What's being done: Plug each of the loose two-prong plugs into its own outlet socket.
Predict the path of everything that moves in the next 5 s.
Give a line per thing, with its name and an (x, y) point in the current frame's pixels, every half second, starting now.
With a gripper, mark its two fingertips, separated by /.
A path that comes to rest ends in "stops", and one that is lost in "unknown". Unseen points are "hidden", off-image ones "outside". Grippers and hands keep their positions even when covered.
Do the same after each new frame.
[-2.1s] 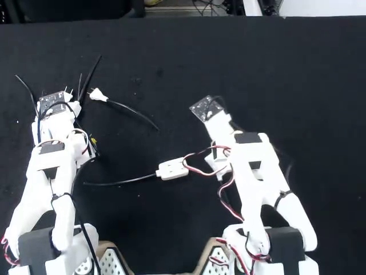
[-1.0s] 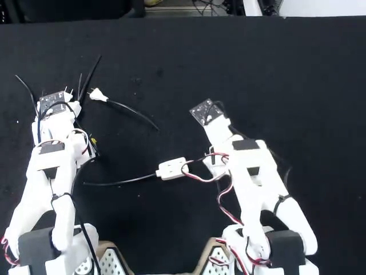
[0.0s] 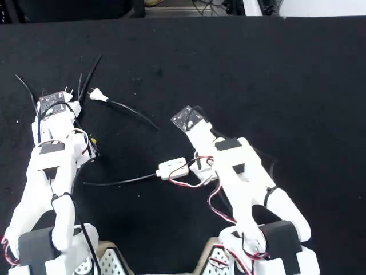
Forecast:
white two-prong plug with black cord: (213, 172) (214, 169) (215, 166) (216, 168) (213, 173) (219, 161) (229, 144) (224, 158) (218, 171) (216, 176) hidden
right gripper: (205, 174)/(216, 167) (211, 172)/(222, 165) (218, 169)/(229, 164) (211, 170)/(221, 165) (206, 173)/(214, 168) (215, 162)/(220, 157) (225, 147)/(230, 141) (219, 160)/(223, 154) (213, 173)/(217, 166) (206, 177)/(209, 170) (180, 169)/(185, 164)

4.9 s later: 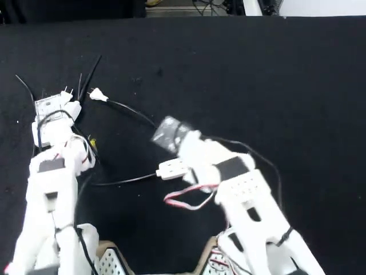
white two-prong plug with black cord: hidden hidden hidden (141, 172) (141, 172) (141, 172) (141, 172) (147, 166) (155, 159) (173, 152) hidden
left gripper: (76, 140)/(94, 139) (91, 136)/(113, 135) (103, 136)/(124, 133) (108, 136)/(130, 135) (109, 135)/(131, 135) (109, 134)/(130, 134) (109, 135)/(130, 135) (110, 139)/(131, 140) (111, 144)/(133, 146) (99, 143)/(122, 143) (86, 140)/(109, 138)
right gripper: (186, 171)/(192, 166) (154, 162)/(160, 156) (132, 167)/(137, 161) (136, 173)/(142, 165) (136, 175)/(143, 167) (136, 175)/(142, 166) (136, 175)/(142, 166) (142, 169)/(149, 161) (149, 161)/(157, 154) (168, 152)/(177, 146) (178, 146)/(186, 141)

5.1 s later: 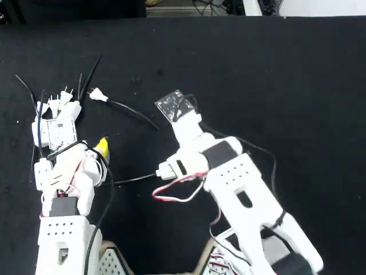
white outlet socket with black cord: (172, 169) (172, 169) (172, 169) (172, 169) (172, 169) (172, 169) (172, 169) (173, 168) (177, 164) stops
left gripper: (83, 139)/(106, 137) (83, 140)/(106, 139) (86, 141)/(109, 139) (93, 143)/(115, 143) (102, 149)/(122, 150) (114, 154)/(132, 158) (137, 156)/(153, 163) (152, 161)/(166, 170) (148, 155)/(163, 162) (114, 150)/(130, 153) (102, 151)/(119, 152)
right gripper: (180, 144)/(188, 140) (181, 147)/(188, 143) (184, 152)/(192, 149) (193, 152)/(201, 149) (204, 146)/(212, 144) (217, 141)/(225, 140) (239, 135)/(247, 136) (248, 133)/(256, 135) (248, 133)/(256, 135) (234, 136)/(242, 136) (216, 139)/(224, 138)

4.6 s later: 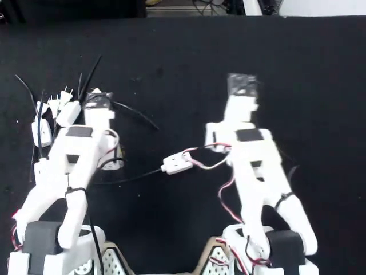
white two-prong plug with black cord: hidden hidden hidden hidden (186, 151) (186, 151) (186, 151) (184, 153) (180, 158) stops
left gripper: (106, 150)/(122, 151) (101, 151)/(118, 152) (101, 153)/(118, 154) (104, 156)/(121, 157) (107, 159)/(124, 160) (109, 160)/(125, 162) stops
right gripper: (230, 136)/(238, 137) (213, 140)/(221, 138) (201, 143)/(209, 141) (193, 147)/(202, 144) (186, 151)/(194, 148) (182, 153)/(191, 150) (182, 153)/(190, 150) (180, 154)/(188, 151) (176, 159)/(184, 155) stops

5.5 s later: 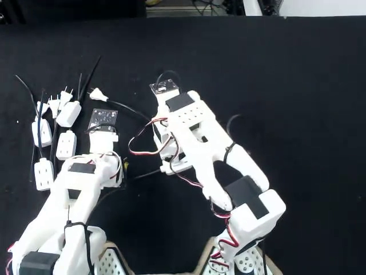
white outlet socket with black cord: (176, 164) (176, 164) (176, 164) (176, 164) (176, 164) (178, 164) (179, 163) (181, 162) (184, 160) stops
right gripper: (173, 160)/(181, 156) (173, 161)/(181, 157) (172, 160)/(180, 156) (171, 160)/(179, 155) (170, 159)/(178, 154) (173, 161)/(178, 154) (177, 163)/(179, 155) (180, 164)/(180, 155) (185, 152)/(189, 143) (191, 137)/(199, 126) (199, 128)/(206, 116)

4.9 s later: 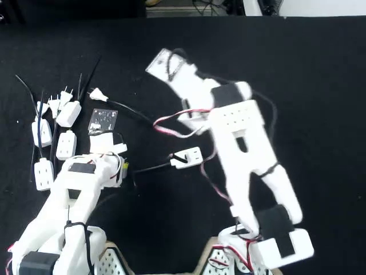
white outlet socket with black cord: (186, 158) (186, 158) (186, 158) (186, 158) (206, 142) (267, 121) (311, 112) (317, 98) (320, 95) stops
white two-prong plug with black cord: (183, 160) (183, 160) (183, 160) (183, 160) (202, 142) (264, 116) (310, 105) (317, 92) (319, 89) (322, 88) (323, 88)
right gripper: (194, 123)/(202, 112) (217, 148)/(219, 135) (201, 156)/(202, 144) (185, 164)/(184, 154) (201, 146)/(206, 138) (262, 118)/(270, 116) (307, 105)/(315, 107) (313, 92)/(322, 94) (315, 89)/(324, 91) (315, 88)/(328, 91) (321, 77)/(334, 80)

